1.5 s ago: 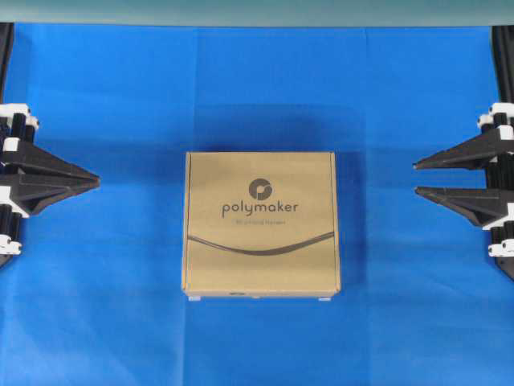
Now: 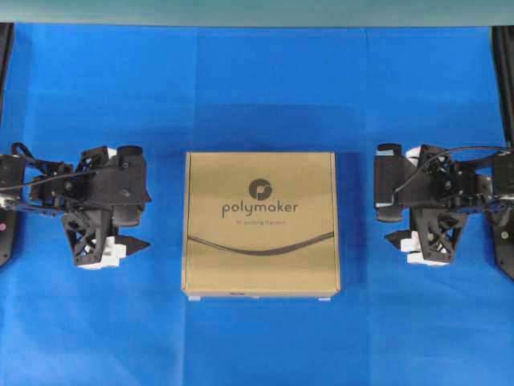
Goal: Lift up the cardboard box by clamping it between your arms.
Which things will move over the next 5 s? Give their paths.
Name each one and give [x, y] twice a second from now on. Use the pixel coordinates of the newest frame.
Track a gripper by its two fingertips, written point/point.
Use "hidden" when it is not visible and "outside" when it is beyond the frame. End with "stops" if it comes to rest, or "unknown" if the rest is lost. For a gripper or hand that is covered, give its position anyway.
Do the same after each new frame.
brown Polymaker cardboard box: [261, 224] [261, 224] [260, 224] [260, 224] [261, 220] [266, 208] [271, 192] [276, 160] [279, 148] [279, 172] [267, 201]
left gripper: [148, 182]/[150, 244] [166, 181]/[167, 244] [176, 181]/[175, 245] [183, 182]/[182, 246] [187, 176]/[185, 242] [185, 161]/[182, 232] [180, 140]/[177, 217] [164, 91]/[158, 184] [160, 72]/[153, 172] [175, 109]/[169, 193] [182, 152]/[179, 224]
right gripper: [382, 176]/[384, 237] [360, 179]/[361, 240] [347, 180]/[349, 242] [338, 181]/[340, 243] [336, 175]/[339, 240] [348, 160]/[351, 228] [363, 138]/[367, 213] [390, 92]/[395, 184] [401, 76]/[406, 174] [387, 111]/[391, 195] [353, 153]/[356, 223]

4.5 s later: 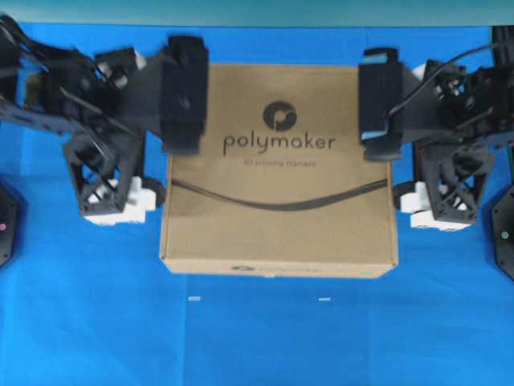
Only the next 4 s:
brown Polymaker cardboard box: [279, 171] [267, 201] [265, 213] [260, 219] stops
left gripper: [175, 109]/[169, 193] [182, 152]/[179, 223] [190, 166]/[186, 234] [188, 175]/[186, 240] [189, 176]/[187, 241] [182, 174]/[181, 238] [156, 174]/[155, 235] [148, 178]/[149, 225] [150, 174]/[151, 221]
right gripper: [387, 111]/[391, 195] [354, 153]/[357, 223] [344, 165]/[345, 232] [333, 174]/[335, 239] [335, 177]/[336, 240] [342, 178]/[343, 240] [369, 177]/[368, 236] [384, 178]/[380, 220] [405, 170]/[402, 211]

